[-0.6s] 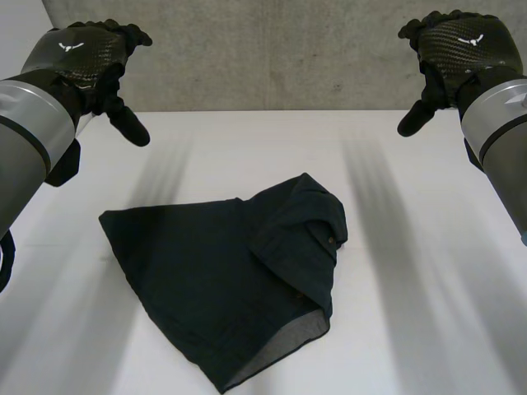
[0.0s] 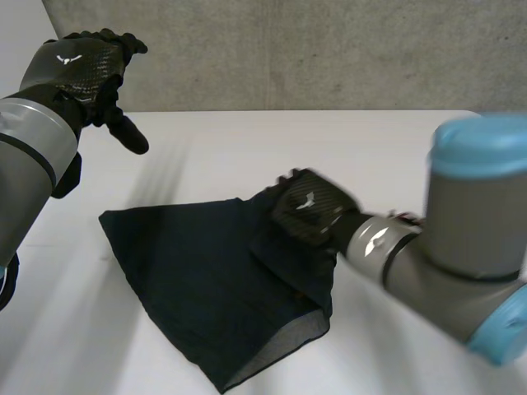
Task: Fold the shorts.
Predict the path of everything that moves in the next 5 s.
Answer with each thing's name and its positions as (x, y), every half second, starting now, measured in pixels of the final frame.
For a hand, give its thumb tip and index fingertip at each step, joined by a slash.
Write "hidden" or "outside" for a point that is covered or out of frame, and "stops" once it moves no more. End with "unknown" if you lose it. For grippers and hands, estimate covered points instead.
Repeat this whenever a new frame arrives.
dark green shorts: (232, 268) (298, 241) (350, 220) (348, 218) (347, 217) (345, 212) (342, 202) (257, 162) (241, 169) (262, 196) (255, 204)
left robot hand: (143, 149)/(144, 49) (151, 159)/(154, 66) (159, 171)/(164, 83) (169, 186)/(179, 104) (179, 201)/(194, 124) (195, 221)/(211, 156) (221, 249)/(233, 203) (116, 122)/(128, 96) (124, 80)/(137, 57) (167, 134)/(179, 113) (160, 208)/(175, 184)
right robot hand: (288, 235)/(278, 184) (382, 192)/(374, 133) (452, 168)/(445, 104) (425, 214)/(417, 166) (397, 260)/(388, 227) (382, 271)/(370, 244) (384, 229)/(368, 195) (418, 140)/(395, 102) (392, 96)/(375, 68) (364, 149)/(346, 113) (364, 227)/(339, 169)

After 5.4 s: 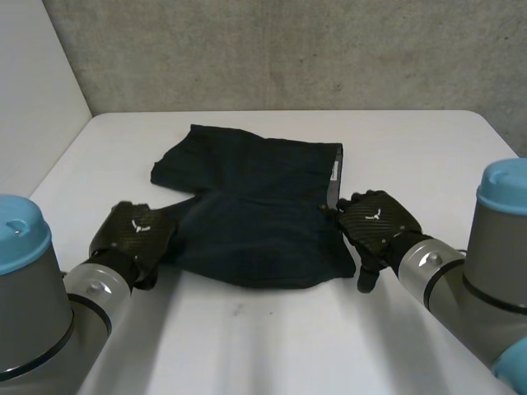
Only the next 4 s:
dark green shorts: (249, 210) (248, 202) (268, 223) (296, 227) (304, 213) (299, 216) (302, 218) (305, 220) (308, 222)
left robot hand: (154, 267)/(172, 240) (183, 186)/(197, 159) (153, 277)/(170, 250) (207, 183)/(220, 165) (243, 159)/(255, 140) (230, 174)/(249, 133) (213, 182)/(234, 132) (197, 190)/(219, 131) (180, 198)/(204, 129)
right robot hand: (363, 289)/(333, 213) (332, 268)/(319, 239) (390, 274)/(371, 248) (386, 221)/(373, 203) (382, 185)/(370, 166) (397, 202)/(368, 155) (388, 193)/(363, 155) (379, 184)/(358, 155) (370, 174)/(353, 156)

